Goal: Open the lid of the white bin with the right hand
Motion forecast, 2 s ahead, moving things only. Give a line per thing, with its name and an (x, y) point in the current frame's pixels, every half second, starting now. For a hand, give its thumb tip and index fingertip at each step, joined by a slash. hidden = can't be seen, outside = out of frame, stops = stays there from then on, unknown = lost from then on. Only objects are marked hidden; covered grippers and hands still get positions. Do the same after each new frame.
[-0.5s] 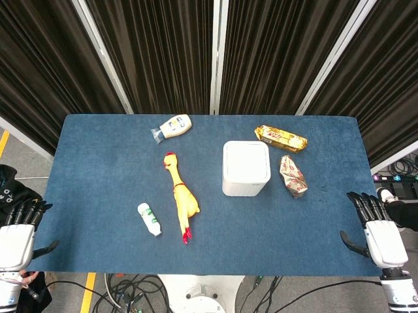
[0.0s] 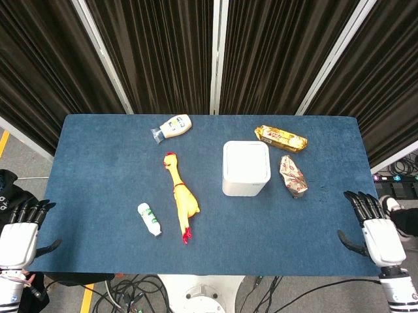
white bin lid: (246, 161) (246, 161) (246, 161) (246, 161) (247, 148)
right robot hand: (338, 230)/(344, 192) (295, 210)/(288, 177) (268, 198)/(256, 170) (258, 196)/(246, 173) (293, 199)/(287, 171)

